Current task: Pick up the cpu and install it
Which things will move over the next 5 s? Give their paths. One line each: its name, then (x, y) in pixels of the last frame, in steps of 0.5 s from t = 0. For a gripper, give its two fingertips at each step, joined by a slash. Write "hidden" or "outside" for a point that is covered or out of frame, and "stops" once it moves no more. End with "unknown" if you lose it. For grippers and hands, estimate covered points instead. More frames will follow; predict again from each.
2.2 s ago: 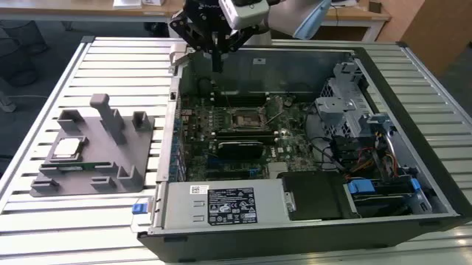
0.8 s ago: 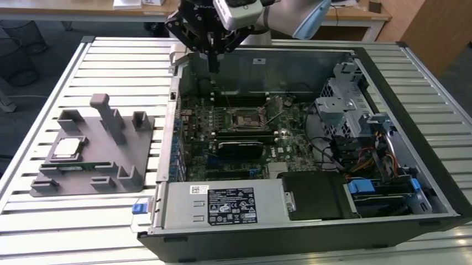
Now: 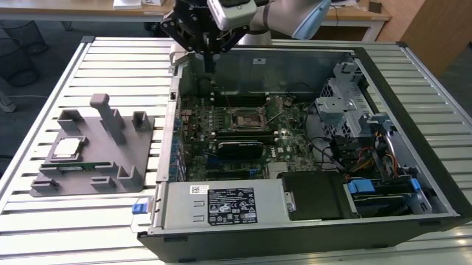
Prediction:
gripper: (210, 82)/(210, 82) (206, 82)/(206, 82) (203, 82)/(203, 82) (201, 82)/(200, 82) (198, 83)/(198, 83) (195, 83)/(195, 83) (193, 83)/(193, 83) (190, 83)/(190, 83) (187, 84)/(187, 84) (184, 84)/(184, 84) (181, 84)/(181, 84)

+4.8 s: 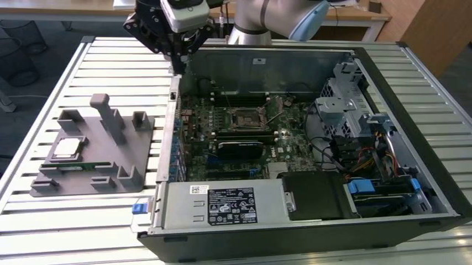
gripper: (182, 84)/(182, 84) (179, 84)/(179, 84) (175, 85)/(174, 85) (169, 85)/(169, 85) (164, 85)/(164, 85) (160, 86)/(159, 86) (156, 88)/(155, 88) (154, 91)/(153, 91) (153, 96)/(153, 96) (150, 99)/(149, 99) (138, 100)/(137, 100)

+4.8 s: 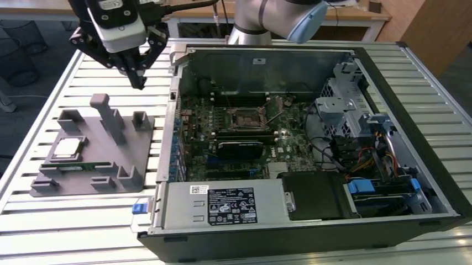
gripper: (143, 99)/(142, 99) (132, 100)/(131, 100) (122, 100)/(122, 100) (115, 101)/(114, 101) (108, 101)/(107, 101) (101, 102)/(100, 102) (94, 102)/(94, 102) (88, 103)/(88, 103) (82, 103)/(82, 103) (76, 103)/(76, 103) (70, 104)/(69, 104)

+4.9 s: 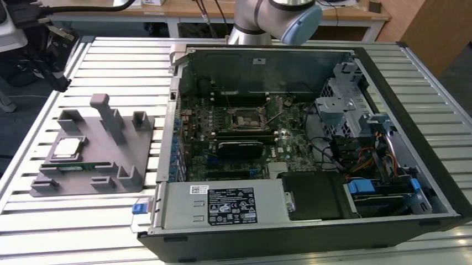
gripper: (71, 104)/(71, 104) (65, 104)/(64, 104) (57, 105)/(56, 105) (49, 107)/(49, 107) (43, 107)/(42, 107) (37, 107)/(36, 107) (30, 107)/(30, 107) (26, 108)/(25, 108) (21, 108)/(21, 108) (19, 110)/(18, 110) (19, 111)/(18, 111)

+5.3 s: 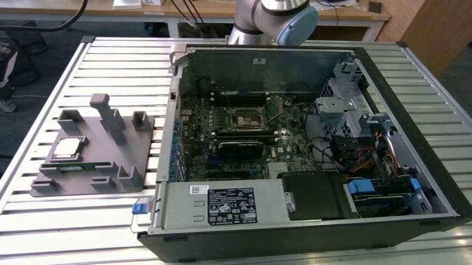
gripper: (20, 113)/(19, 113) (22, 117)/(22, 117) (27, 121)/(19, 121) (40, 123)/(21, 123) (52, 125)/(24, 125) (55, 128)/(27, 128) (57, 131)/(30, 131) (60, 134)/(33, 134) (62, 136)/(35, 137) (65, 138)/(38, 139) (67, 141)/(41, 142)

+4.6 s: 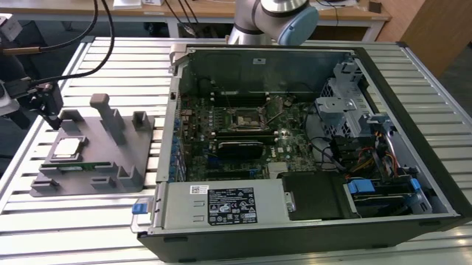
gripper: (65, 139)/(39, 140) (68, 141)/(41, 142) (71, 143)/(42, 144) (73, 145)/(44, 146) (75, 147)/(46, 148) (76, 149)/(48, 150) (78, 151)/(51, 152) (80, 152)/(53, 154) (82, 154)/(56, 155) (84, 156)/(58, 157) (85, 157)/(59, 158)

